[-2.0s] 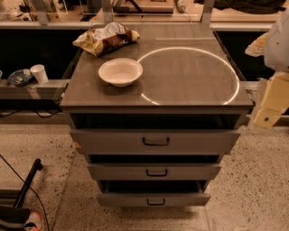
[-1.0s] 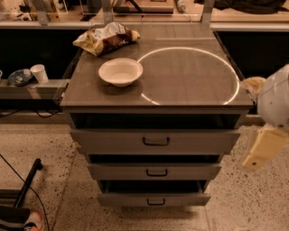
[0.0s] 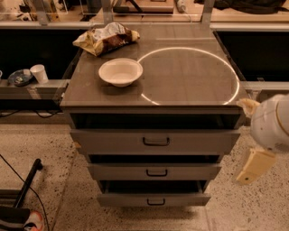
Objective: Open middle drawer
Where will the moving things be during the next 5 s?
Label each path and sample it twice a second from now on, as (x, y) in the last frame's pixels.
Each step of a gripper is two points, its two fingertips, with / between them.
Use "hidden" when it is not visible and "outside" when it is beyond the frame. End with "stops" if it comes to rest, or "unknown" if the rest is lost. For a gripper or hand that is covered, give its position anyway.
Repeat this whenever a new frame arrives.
robot gripper with yellow fingers: (238, 103)/(236, 182) (242, 138)/(239, 212) (241, 148)/(238, 220) (216, 159)/(223, 226) (199, 171)/(212, 229) (190, 174)/(204, 229) (179, 173)/(189, 227) (176, 172)/(185, 225) (176, 167)/(185, 217) (178, 160)/(187, 209) (184, 154)/(191, 201)

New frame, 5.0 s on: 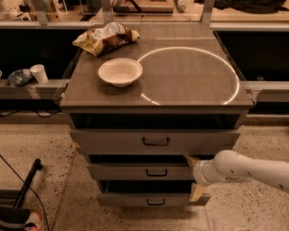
gray drawer with black handle: (154, 168) (154, 168) (154, 169) (154, 171) (154, 174) (154, 174) (154, 174) (154, 176) (154, 177) (155, 181) (155, 184)
robot gripper with yellow fingers: (184, 154)/(191, 201) (188, 157)/(193, 199) (189, 161)/(191, 190) (188, 165)/(189, 184) (187, 170)/(189, 188) (188, 162)/(193, 199) (188, 155)/(194, 202) (189, 167)/(193, 201) (189, 179)/(192, 200) (190, 181)/(194, 207) (190, 183)/(197, 213)

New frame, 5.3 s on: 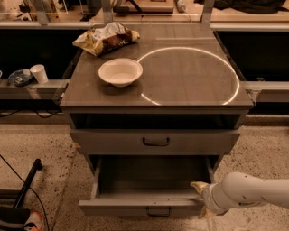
robot gripper with yellow fingers: (191, 184)/(199, 218) (190, 182)/(201, 220) (189, 180)/(203, 222) (188, 179)/(202, 218) (187, 181)/(194, 200) (186, 183)/(188, 189) (186, 183)/(188, 189) (185, 183)/(187, 189) (184, 184)/(186, 189) (184, 188)/(186, 194) (184, 192)/(186, 197)

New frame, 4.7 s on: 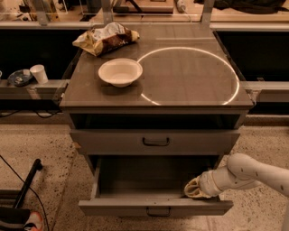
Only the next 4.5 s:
gray drawer with black handle: (155, 187) (155, 188) (155, 191) (155, 195) (155, 198) (155, 201) (155, 203) (155, 205) stops
robot gripper with yellow fingers: (185, 189)/(186, 195) (184, 193)/(186, 198) (185, 197)/(186, 203) (187, 207)/(189, 212) (188, 212)/(191, 218) (192, 217)/(195, 223) (195, 221)/(197, 227) (198, 224)/(200, 229) (205, 219)/(207, 225) (211, 213)/(213, 220)

